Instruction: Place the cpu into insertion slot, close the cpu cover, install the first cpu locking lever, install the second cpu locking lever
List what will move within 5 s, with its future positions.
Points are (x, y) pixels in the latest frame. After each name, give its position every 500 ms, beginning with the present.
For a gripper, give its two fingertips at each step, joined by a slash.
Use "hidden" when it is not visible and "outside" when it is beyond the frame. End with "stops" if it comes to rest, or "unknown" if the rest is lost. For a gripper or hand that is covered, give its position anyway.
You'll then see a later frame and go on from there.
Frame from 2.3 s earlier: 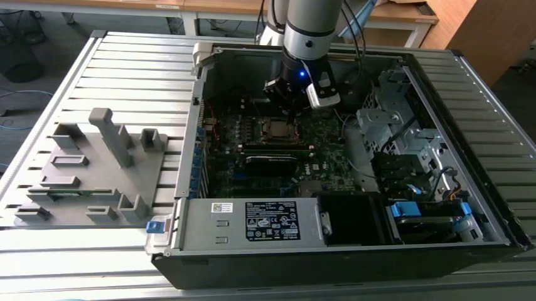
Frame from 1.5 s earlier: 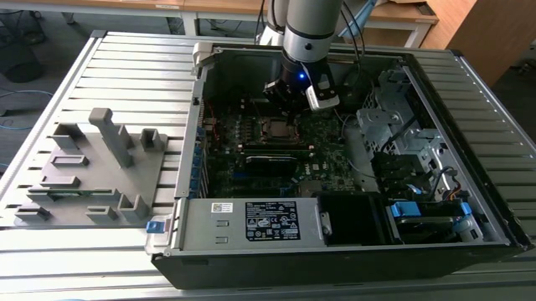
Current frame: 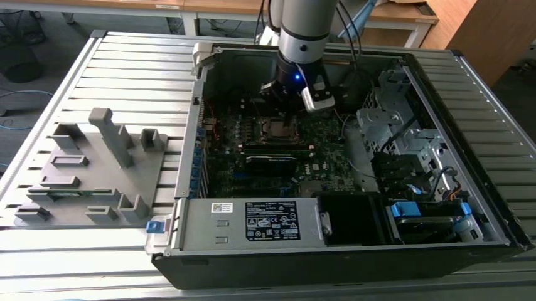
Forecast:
gripper: (289, 124)/(289, 124) (288, 124)/(288, 124) (288, 124)/(288, 124) (286, 124)/(286, 124) (286, 125)/(286, 125) (285, 126)/(284, 126) (283, 126)/(283, 126) (281, 127)/(281, 127) (277, 127)/(277, 127) (274, 127)/(274, 127) (272, 127)/(271, 127)

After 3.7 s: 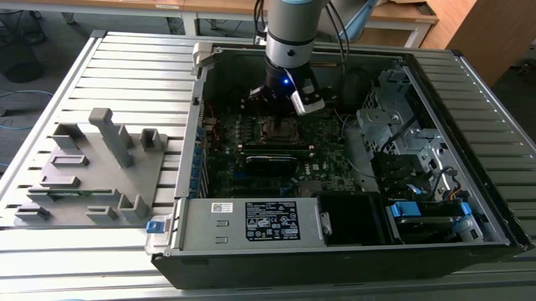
gripper: (280, 127)/(279, 127) (275, 127)/(275, 127) (273, 127)/(273, 127) (271, 128)/(270, 128) stops

